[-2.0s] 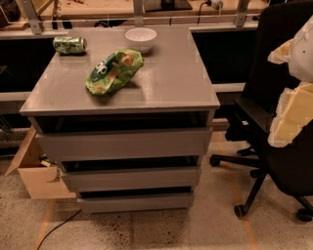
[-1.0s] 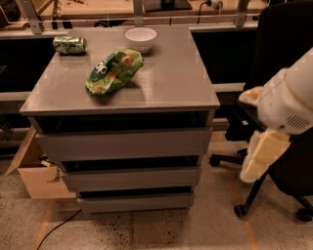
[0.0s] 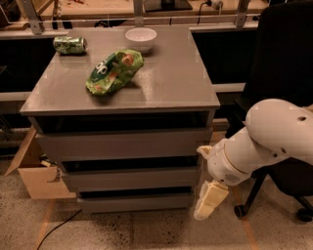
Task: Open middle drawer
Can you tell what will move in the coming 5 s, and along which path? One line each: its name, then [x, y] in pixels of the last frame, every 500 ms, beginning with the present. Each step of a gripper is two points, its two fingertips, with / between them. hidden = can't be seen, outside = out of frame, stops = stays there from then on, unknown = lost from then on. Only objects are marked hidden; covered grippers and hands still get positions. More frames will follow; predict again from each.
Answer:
robot gripper: [198, 149]/[199, 217] [197, 162]/[197, 224] [191, 170]/[190, 228] [180, 172]/[179, 227] [173, 172]/[173, 225] [169, 172]/[170, 223] [163, 171]/[166, 220] [155, 167]/[161, 216] [150, 164]/[157, 212] [144, 161]/[153, 208] [142, 160]/[151, 206]

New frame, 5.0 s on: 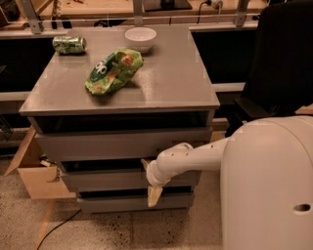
grey drawer: [132, 176] [132, 176] [132, 176] [132, 177] [132, 177] [132, 179] [132, 180] [132, 181] [132, 182] stops
robot gripper: [142, 160]/[151, 206] [141, 162]/[149, 203] [142, 166]/[146, 196] [142, 167]/[144, 186] [142, 169]/[144, 186] [142, 171]/[144, 186] [142, 172]/[144, 186] [143, 175]/[145, 188] [143, 177]/[145, 189] [144, 182]/[147, 193] [145, 183]/[147, 195]

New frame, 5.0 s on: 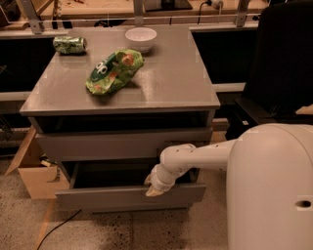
robot gripper: [145, 183]/[147, 195] [146, 185]/[148, 197] [145, 185]/[147, 197] [145, 185]/[147, 197] [145, 185]/[147, 197] [145, 185]/[148, 199] [146, 184]/[151, 204] [149, 170]/[157, 218] [149, 170]/[157, 218] [152, 174]/[158, 217] [154, 182]/[156, 212]

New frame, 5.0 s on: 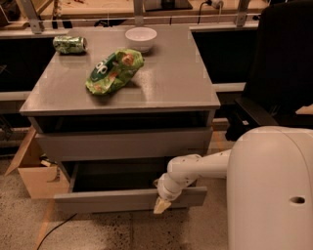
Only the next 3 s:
grey drawer: [131, 187] [130, 195] [130, 202] stops
robot gripper: [154, 182]/[156, 212] [159, 200]/[159, 221] [162, 213]/[162, 233] [162, 213]/[162, 232] [162, 213]/[162, 232] [164, 214]/[164, 238] [174, 202]/[171, 248]

